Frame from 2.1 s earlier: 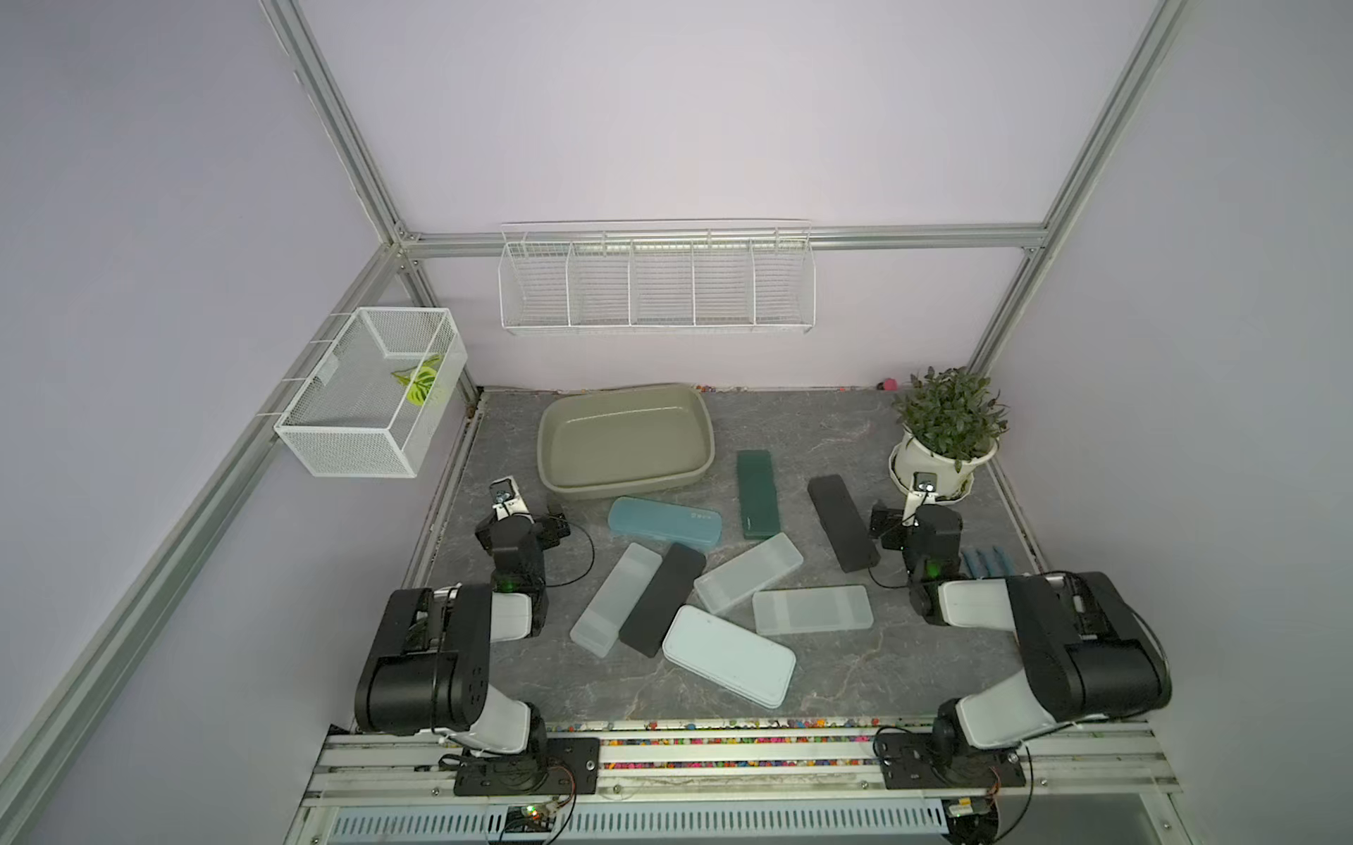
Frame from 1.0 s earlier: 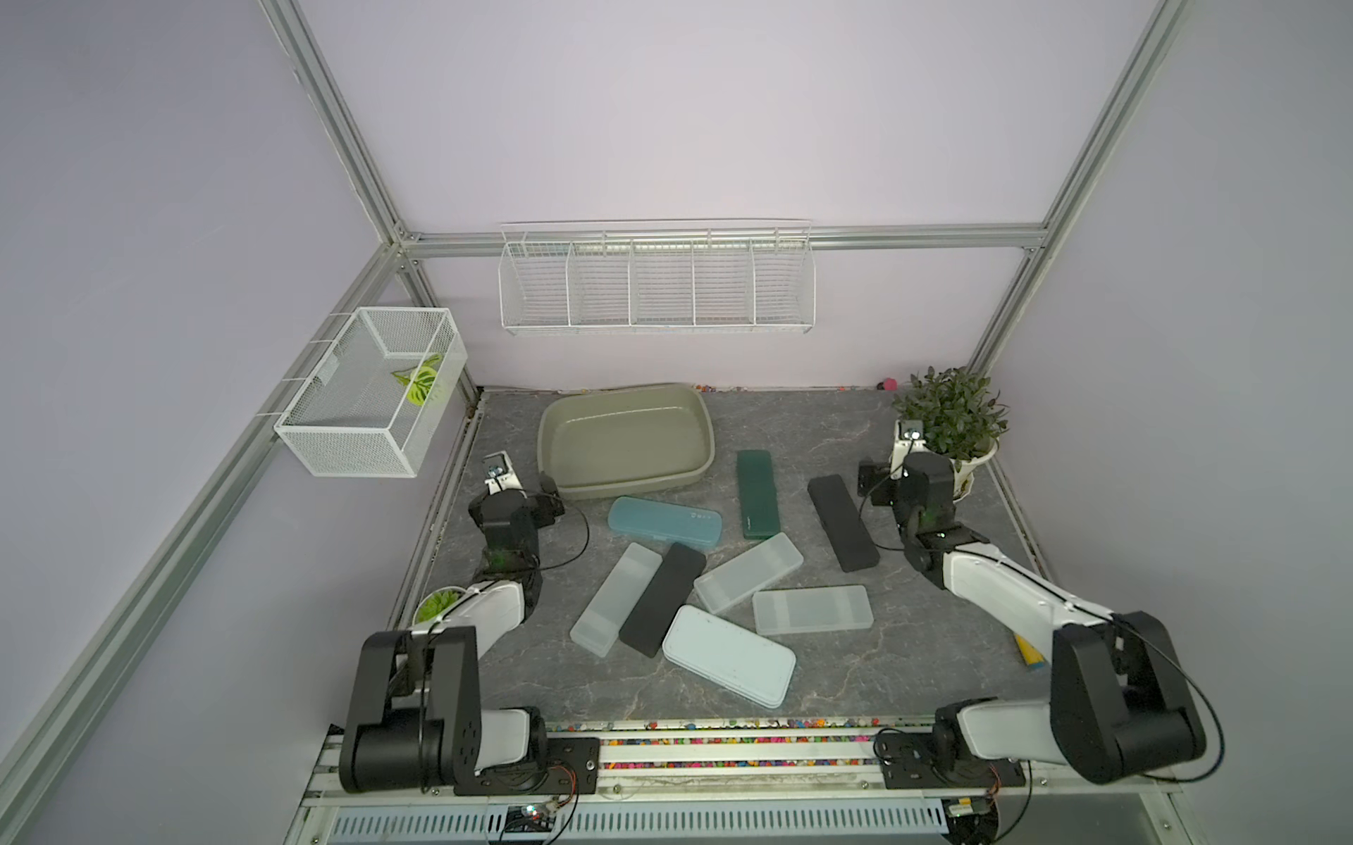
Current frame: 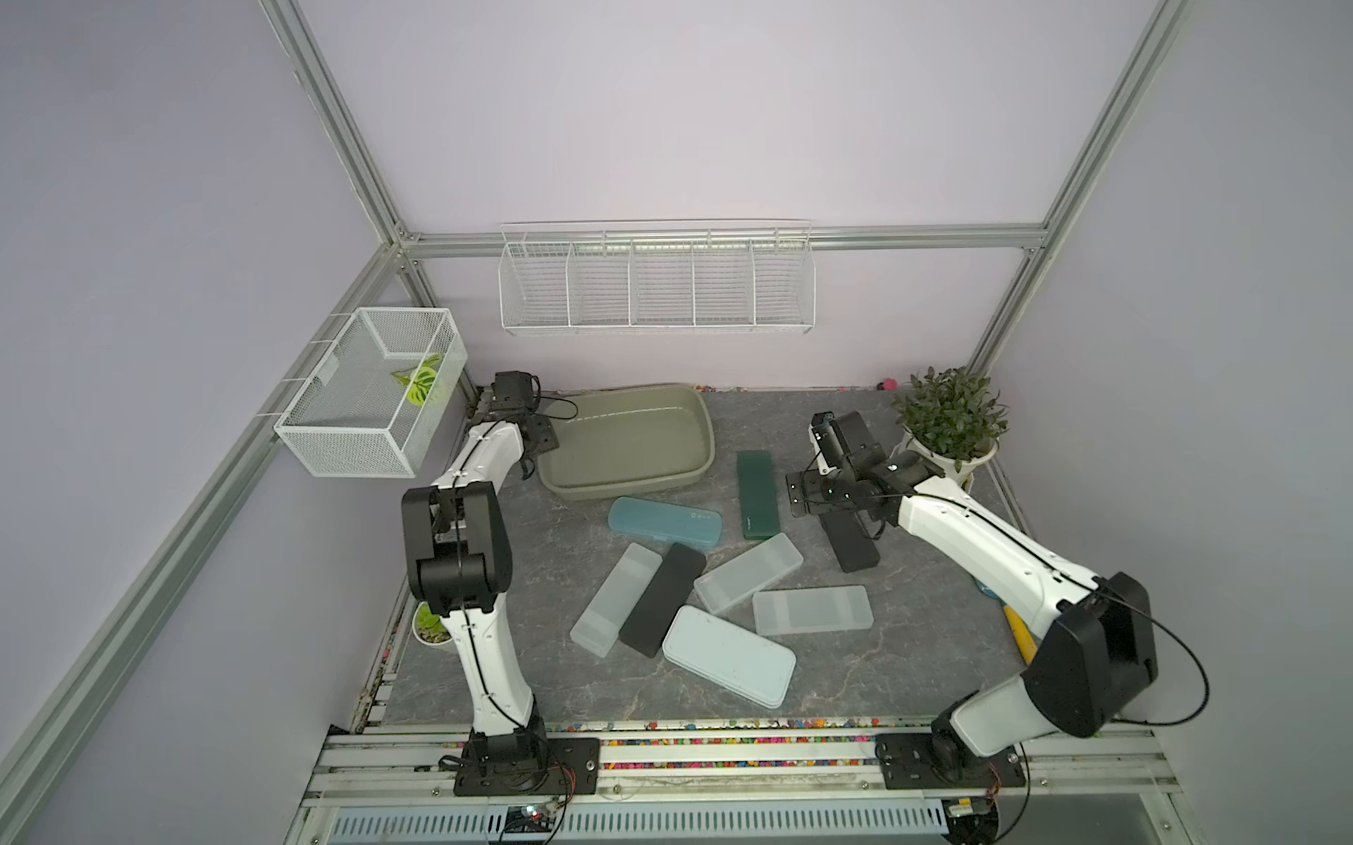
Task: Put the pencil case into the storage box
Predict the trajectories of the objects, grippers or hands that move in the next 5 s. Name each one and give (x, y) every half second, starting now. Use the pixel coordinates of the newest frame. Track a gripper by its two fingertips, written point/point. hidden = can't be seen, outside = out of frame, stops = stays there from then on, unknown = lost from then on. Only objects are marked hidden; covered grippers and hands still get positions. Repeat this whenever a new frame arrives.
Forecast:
olive storage box: (626, 439) (626, 439) (669, 448) (695, 464) stops
black pencil case: (841, 522) (841, 522) (844, 523) (850, 524) (850, 524) (856, 506) (867, 477) (761, 444) (742, 458) (751, 470) (751, 473)
dark green pencil case: (757, 492) (757, 492) (770, 494) (795, 499) stops
left gripper: (531, 448)/(552, 437) (541, 452)/(556, 446) (580, 456)/(594, 453) (593, 455)/(617, 454) (576, 436)/(615, 432) (556, 430)/(603, 426) (537, 429)/(590, 425) (524, 439)/(581, 437) (520, 450)/(579, 450) (526, 461)/(585, 461) (558, 521)/(617, 521)
right gripper: (793, 496)/(858, 488) (793, 501)/(858, 492) (805, 504)/(868, 497) (825, 508)/(880, 505) (825, 511)/(877, 511) (832, 498)/(882, 497) (846, 475)/(894, 473) (742, 444)/(789, 444) (725, 452)/(769, 452) (727, 465)/(777, 465) (745, 451)/(801, 454)

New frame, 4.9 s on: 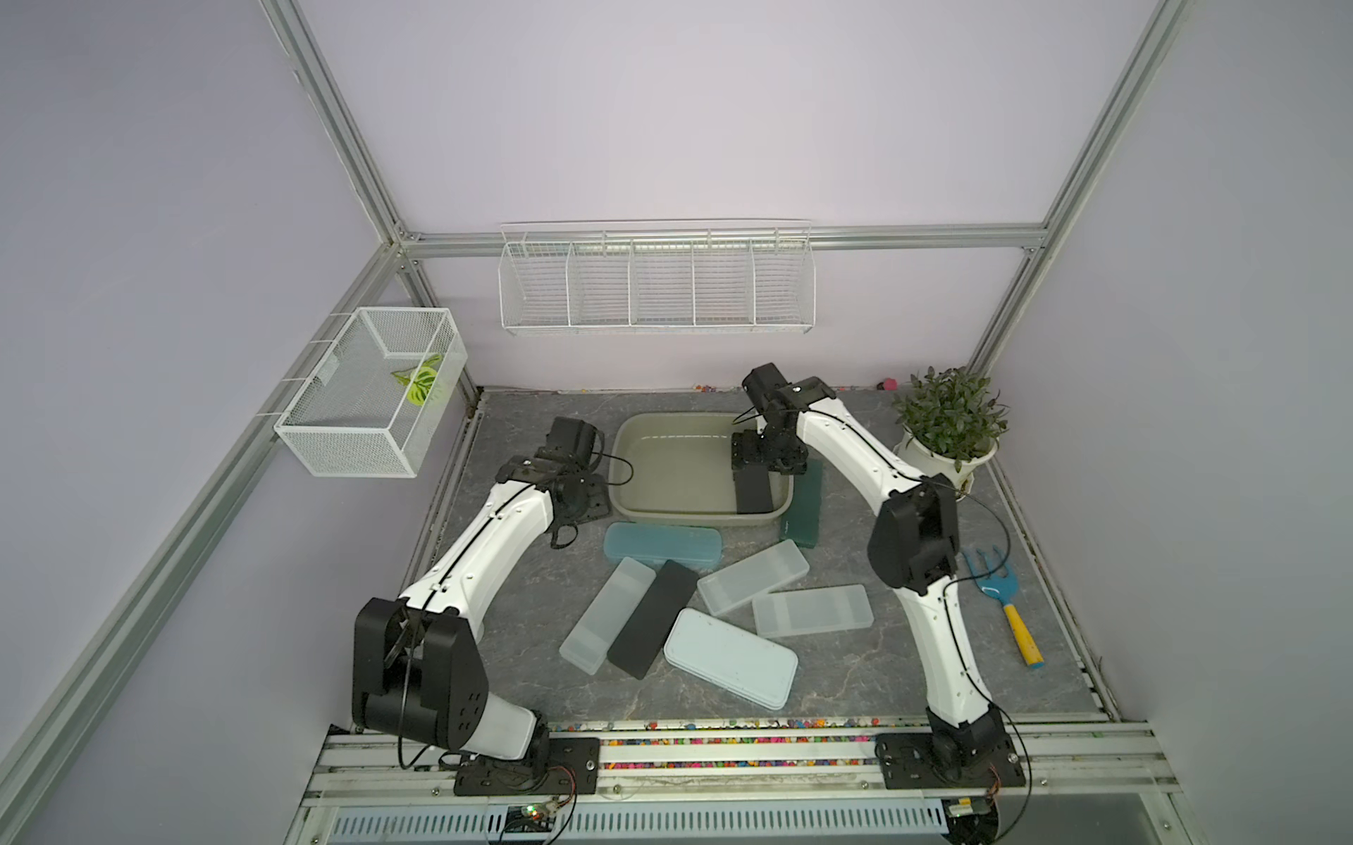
frosted clear pencil case: (607, 615) (607, 615) (607, 615) (607, 615) (607, 615) (606, 615) (600, 618) (596, 617) (596, 613) (604, 601) (649, 499)
left gripper: (550, 505)/(607, 505) (578, 563)/(643, 563) (579, 572)/(650, 572) (582, 579)/(656, 578) (587, 583)/(661, 581) (590, 589)/(664, 587) (576, 598)/(650, 598) (563, 602)/(641, 602) (564, 592)/(639, 592) (570, 576)/(638, 578) (621, 474)/(677, 476)
right gripper: (734, 452)/(789, 454) (775, 461)/(835, 463) (786, 494)/(848, 496) (793, 510)/(856, 513) (797, 511)/(860, 515) (801, 518)/(865, 522) (803, 519)/(866, 524) (803, 520)/(867, 524) (809, 522)/(873, 528) stops

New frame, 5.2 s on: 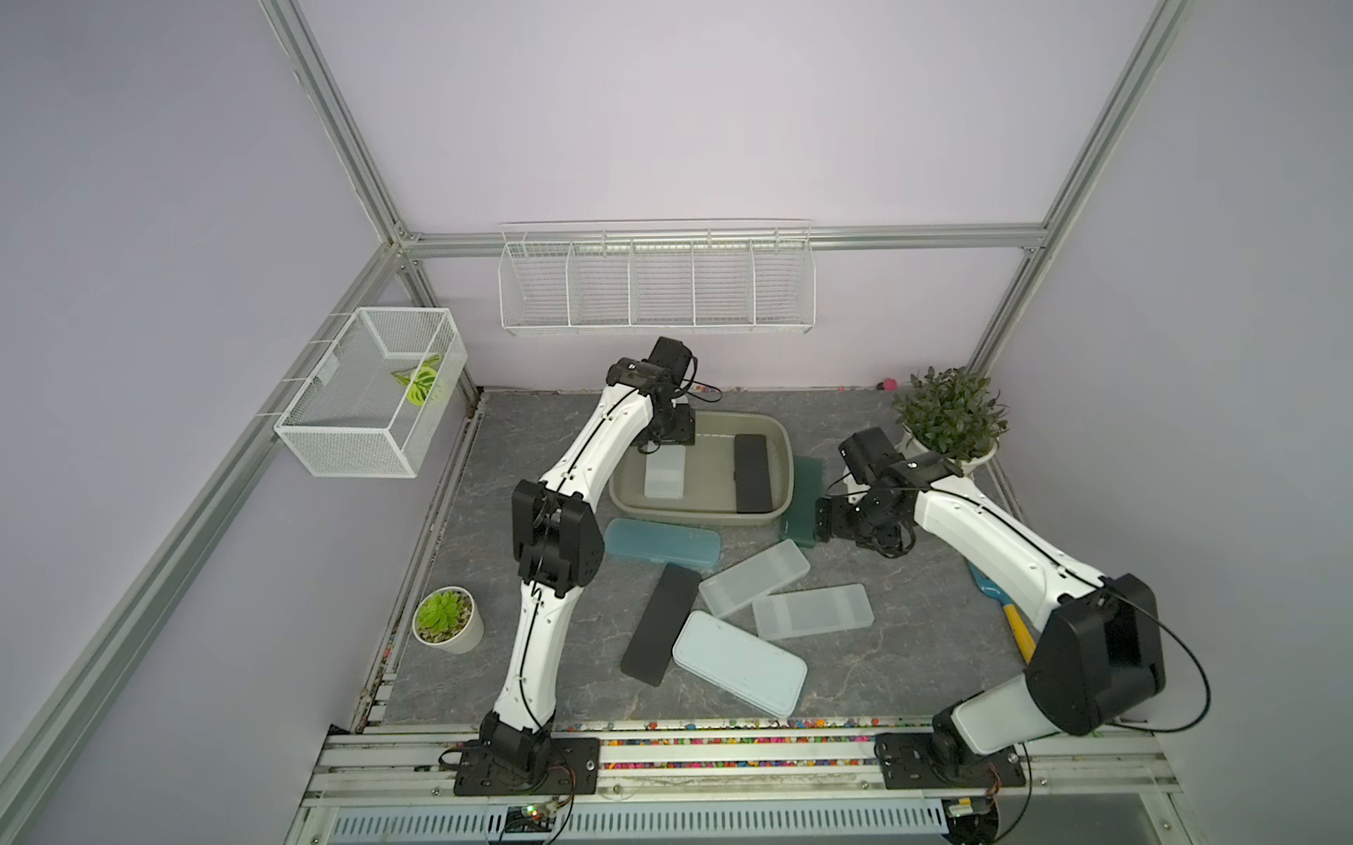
dark green pencil case: (801, 501) (801, 501) (801, 501) (801, 501) (801, 501) (801, 501) (801, 501) (809, 500) (780, 464) (712, 429) (664, 441)
frosted clear pencil case: (668, 456) (685, 467) (706, 469) (713, 471) (710, 471) (705, 470) stops
left gripper: (643, 431)/(693, 433) (660, 450)/(708, 450) (681, 452)/(727, 452) (683, 449)/(734, 450) (672, 435)/(727, 437) (610, 449)/(664, 449) (577, 466)/(629, 466) (568, 466)/(621, 464) (560, 461)/(613, 457) (551, 464)/(605, 457) (542, 476)/(597, 467)
right gripper: (818, 520)/(882, 528) (820, 513)/(884, 524) (825, 515)/(888, 528) (825, 511)/(888, 529) (822, 499)/(877, 524) (796, 483)/(849, 508) (781, 485)/(836, 506) (785, 489)/(839, 505) (760, 459)/(812, 471) (698, 430)/(746, 442) (651, 443)/(695, 456)

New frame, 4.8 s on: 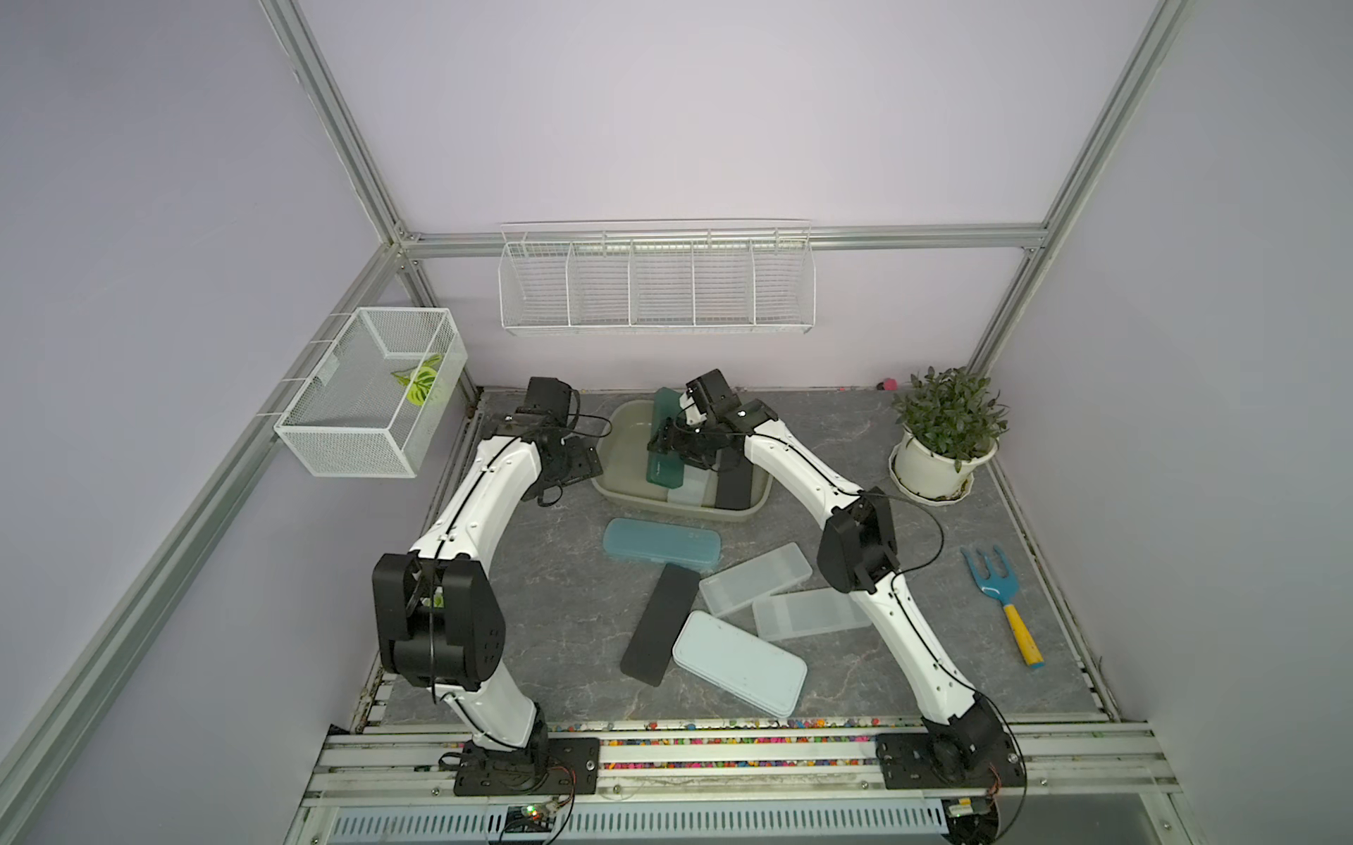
dark green pencil case: (666, 437) (660, 448) (671, 456) stops
black pencil case: (660, 623) (660, 623) (660, 623) (660, 623) (660, 623) (660, 623) (660, 623) (660, 623) (653, 623) (645, 615) (632, 475)
left gripper: (543, 473)/(598, 465) (540, 483)/(595, 472) (539, 484)/(594, 473) (539, 484)/(594, 473) (539, 488)/(596, 477) (594, 566)/(662, 564) (622, 568)/(696, 568) (628, 581)/(700, 583) (626, 587)/(689, 594) (619, 577)/(683, 583) (611, 439)/(662, 444)
right gripper: (653, 439)/(698, 452) (646, 449)/(690, 465) (656, 453)/(699, 471) (660, 454)/(704, 473) (668, 437)/(717, 456) (757, 450)/(810, 467) (786, 490)/(846, 509) (799, 496)/(858, 520) stops

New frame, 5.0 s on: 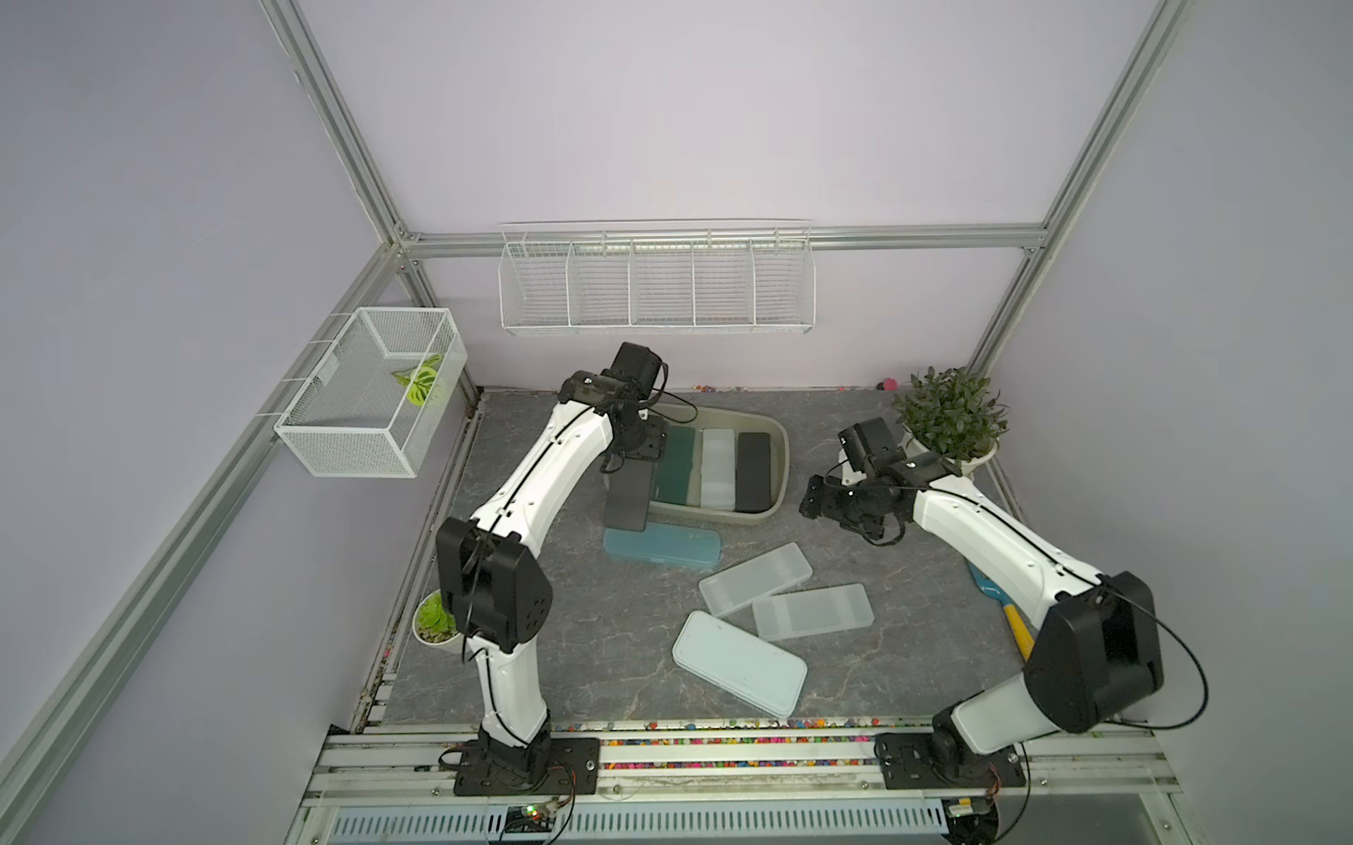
black pencil case: (632, 475) (638, 448) (638, 456) stops
left gripper: (611, 439)/(662, 444) (619, 416)/(666, 420) (622, 427)/(666, 431) (626, 442)/(670, 444) (629, 442)/(674, 444) (628, 444)/(674, 446) (624, 442)/(672, 446) (611, 431)/(664, 437) (602, 461)/(655, 469) stops
right gripper: (805, 501)/(865, 524) (805, 501)/(865, 524) (803, 501)/(863, 524) (801, 507)/(860, 530) (801, 509)/(860, 532) (801, 509)/(860, 532) (808, 515)/(865, 543) (820, 549)/(871, 608) (811, 566)/(857, 634) (799, 575)/(837, 641) (807, 582)/(840, 641)

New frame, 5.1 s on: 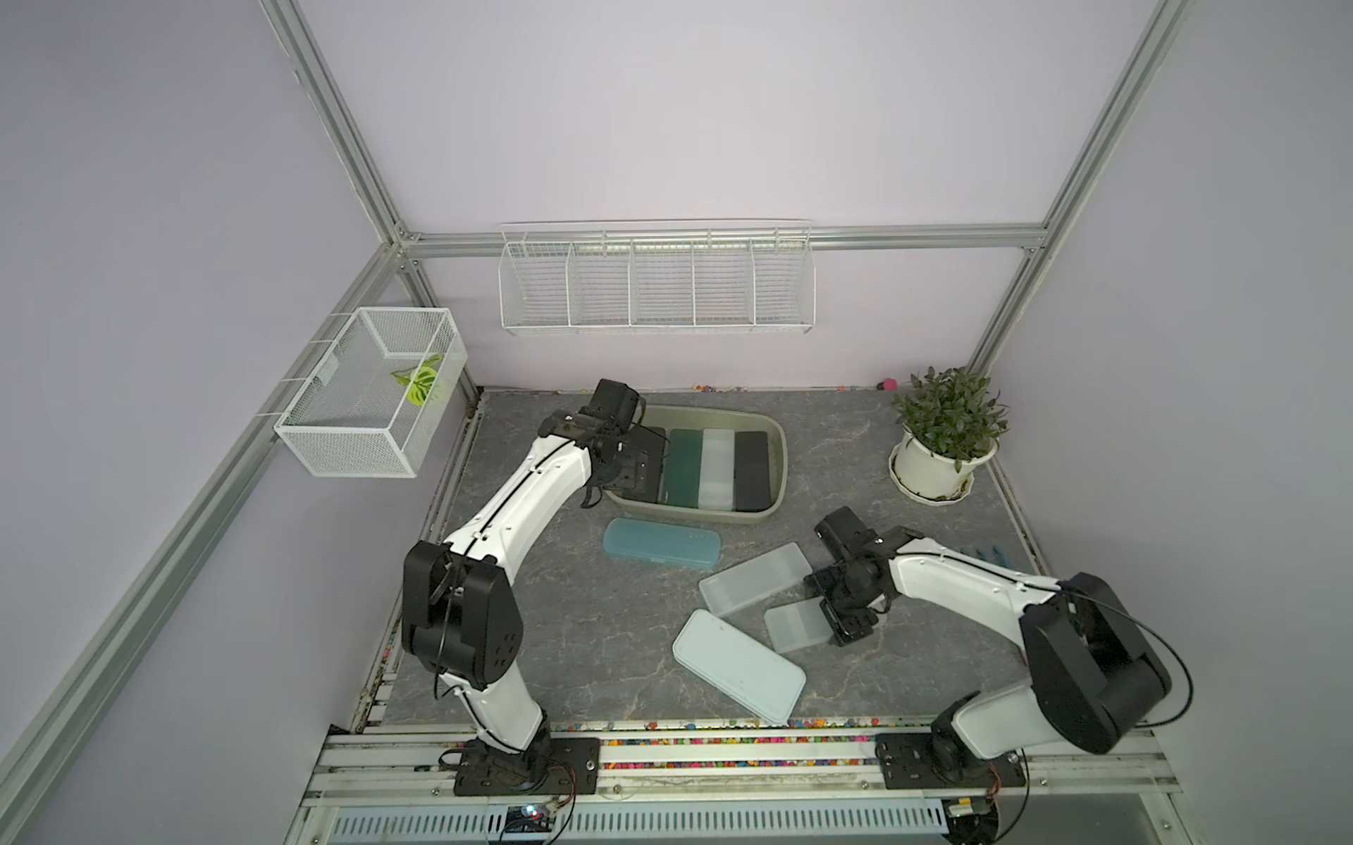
frosted clear pencil case: (827, 617) (821, 543) (756, 463) (745, 464) (751, 472) stops
left gripper: (596, 467)/(645, 475) (581, 468)/(631, 475) (567, 473)/(619, 479) (560, 491)/(611, 495) (560, 492)/(611, 496) (562, 493)/(610, 497) (567, 496)/(607, 501) (580, 501)/(607, 500) (600, 511)/(617, 507) (598, 537)/(617, 530) (605, 526)/(626, 524)
right gripper: (810, 583)/(841, 640) (802, 514)/(847, 557) (732, 444)/(783, 458) (720, 448)/(771, 458) (728, 456)/(777, 467) (736, 450)/(787, 462) (755, 431)/(810, 448) (792, 452)/(847, 469) (803, 458)/(858, 475) stops

